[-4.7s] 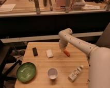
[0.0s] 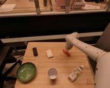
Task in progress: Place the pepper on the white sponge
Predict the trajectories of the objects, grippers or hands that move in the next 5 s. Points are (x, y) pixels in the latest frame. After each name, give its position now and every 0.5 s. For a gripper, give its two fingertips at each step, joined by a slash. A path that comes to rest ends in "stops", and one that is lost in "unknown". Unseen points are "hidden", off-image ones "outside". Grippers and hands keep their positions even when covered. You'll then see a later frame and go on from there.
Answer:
red pepper: (66, 53) (66, 53) (66, 53) (66, 53) (66, 54) (66, 54) (66, 53) (64, 52) (62, 52) (59, 52) (55, 52)
robot's right gripper: (66, 55)/(67, 46) (67, 56)/(68, 47) (66, 58)/(67, 50) (66, 58)/(67, 51) (67, 54)/(68, 52) (67, 53)/(67, 53) (67, 52)/(67, 51) (66, 51)/(66, 51) (61, 51)/(61, 51) (59, 52)/(59, 51) (56, 52)/(56, 51)

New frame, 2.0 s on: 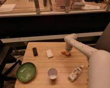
red pepper: (66, 54) (66, 54) (66, 53) (64, 52) (62, 52) (59, 52) (55, 52) (53, 53) stops
robot's right gripper: (67, 54)/(68, 52) (67, 53)/(67, 53) (67, 52)/(67, 51) (66, 51)/(66, 51) (61, 51)/(61, 51) (59, 52)/(59, 51) (56, 52)/(56, 51) (55, 52)/(55, 51) (54, 52)/(54, 51) stops

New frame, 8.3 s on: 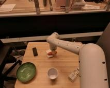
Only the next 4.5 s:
robot's right gripper: (53, 52)/(53, 51) (53, 52)/(53, 52) (53, 52)/(53, 51) (53, 52)/(53, 51) (53, 52)/(53, 51) (53, 52)/(53, 51) (53, 52)/(53, 51) (53, 52)/(53, 51) (53, 52)/(53, 51) (54, 55)/(52, 49)

